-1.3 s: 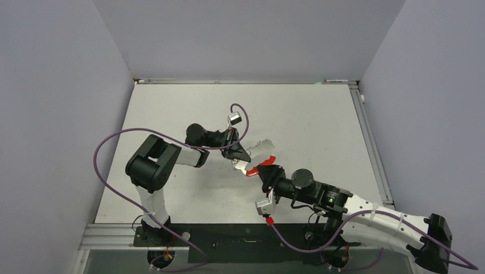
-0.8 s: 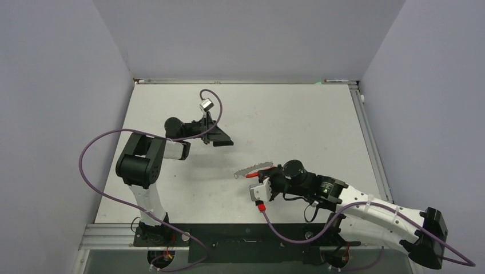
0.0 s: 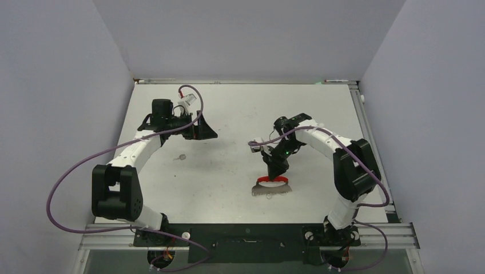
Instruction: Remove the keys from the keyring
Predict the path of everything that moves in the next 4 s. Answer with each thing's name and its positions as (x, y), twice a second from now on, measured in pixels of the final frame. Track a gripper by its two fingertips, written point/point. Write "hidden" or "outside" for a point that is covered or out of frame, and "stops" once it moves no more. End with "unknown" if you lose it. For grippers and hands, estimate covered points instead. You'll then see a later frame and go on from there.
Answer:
metal keyring plate with red handle: (271, 186) (276, 177) (278, 173) (278, 173) (278, 173) (277, 171) (276, 173) (254, 164) (240, 157)
robot's left gripper: (206, 134)/(217, 135) (190, 128)/(207, 132) (182, 133)/(200, 137) (169, 126)/(188, 132) (175, 134)/(193, 141) (168, 135)/(186, 141) (167, 136)/(185, 141) (160, 139)/(177, 141) (157, 138)/(174, 140)
robot's right gripper: (269, 179)/(269, 177) (275, 168)/(275, 166) (273, 148)/(273, 144) (276, 130)/(285, 116) (273, 179)/(279, 159) (270, 172)/(276, 153) (275, 178)/(280, 159) (250, 168)/(252, 151) (239, 160)/(234, 141)

